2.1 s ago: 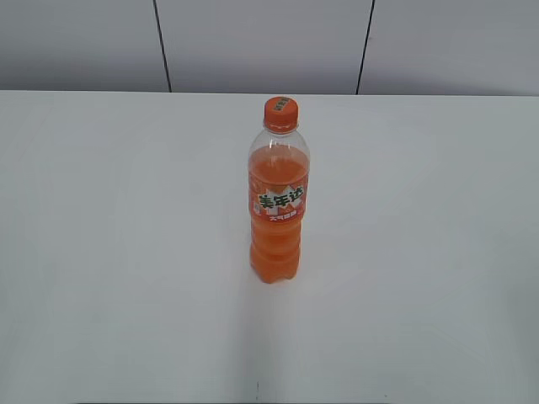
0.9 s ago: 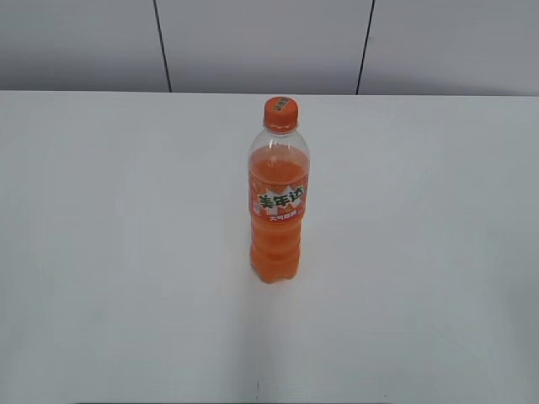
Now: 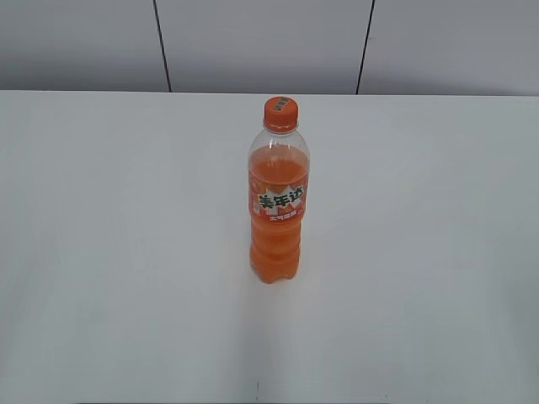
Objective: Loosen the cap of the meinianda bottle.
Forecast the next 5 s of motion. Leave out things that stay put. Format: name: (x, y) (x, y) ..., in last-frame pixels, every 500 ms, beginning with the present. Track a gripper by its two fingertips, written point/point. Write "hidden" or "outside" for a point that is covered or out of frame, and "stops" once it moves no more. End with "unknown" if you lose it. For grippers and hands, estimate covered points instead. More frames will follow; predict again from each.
robot's left gripper: outside outside outside outside outside outside (4, 127)/(40, 136) (99, 173)/(122, 191) (158, 212)/(168, 241) (200, 195)/(207, 227) (234, 211)/(240, 247)

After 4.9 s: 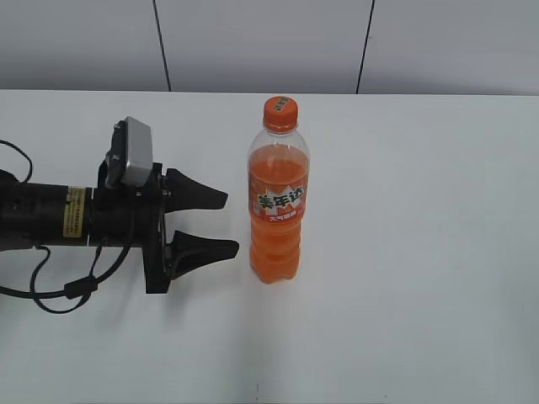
robot's left gripper: (228, 208)/(234, 243) (251, 206)/(257, 242) (285, 214)/(291, 250) (287, 216)/(293, 244) stops
robot's right gripper: outside outside outside outside outside outside outside outside (537, 111)/outside (406, 80)/(440, 75) (311, 87)/(344, 78)

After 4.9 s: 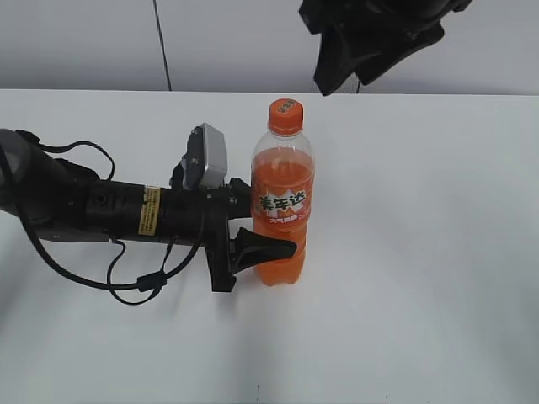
robot's right gripper: (322, 88)/(355, 80) (285, 94)/(318, 87) (271, 114)/(303, 104) (271, 116)/(303, 105) (271, 122)/(300, 111) (275, 124)/(293, 110) (290, 129)/(279, 106) (289, 130)/(272, 107) (285, 134)/(264, 100) (276, 109)/(282, 72) (262, 94)/(304, 84)

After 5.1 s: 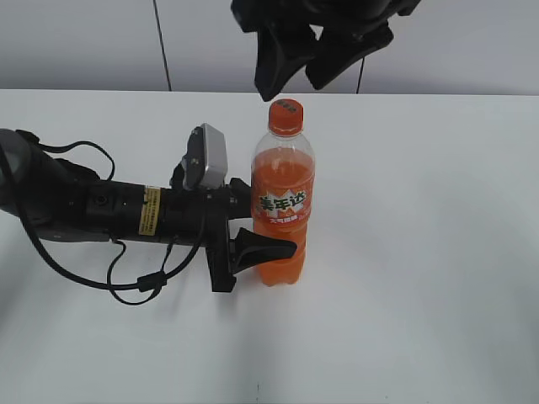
robot's right gripper: (267, 92)/(310, 83) (267, 109)/(309, 101) (263, 114)/(304, 105) (260, 130)/(300, 121) (256, 118)/(297, 110) (254, 102)/(295, 94) (264, 114)/(305, 104) (269, 115)/(303, 107) (269, 121)/(300, 113) (273, 123)/(293, 112) (288, 131)/(278, 108)

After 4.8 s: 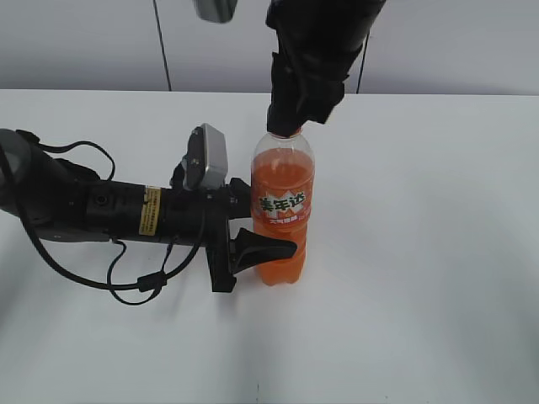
robot's right gripper: (282, 129)/(282, 107) (294, 130)/(275, 109) (294, 135)/(270, 98) (282, 99)/(286, 56) (261, 79)/(312, 75) (261, 108)/(309, 101) (262, 122)/(302, 116) (269, 122)/(294, 115) (279, 131)/(279, 109) (291, 131)/(271, 109) (289, 132)/(271, 107)

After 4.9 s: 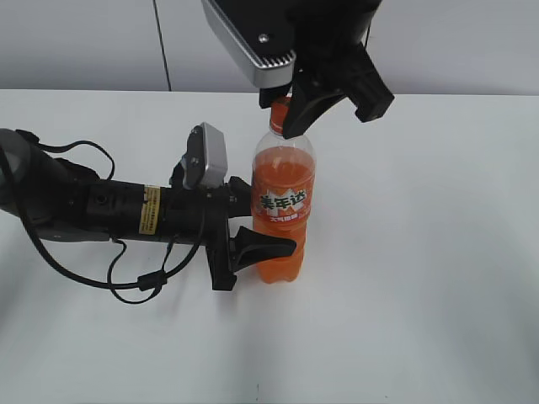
robot's right gripper: (290, 131)/(271, 109) (291, 135)/(269, 100) (294, 96)/(285, 55) (269, 59)/(310, 49) (267, 80)/(311, 76) (262, 108)/(303, 102) (261, 111)/(302, 105) (260, 111)/(302, 105) (258, 123)/(294, 118) (268, 125)/(289, 115) (289, 127)/(286, 104)

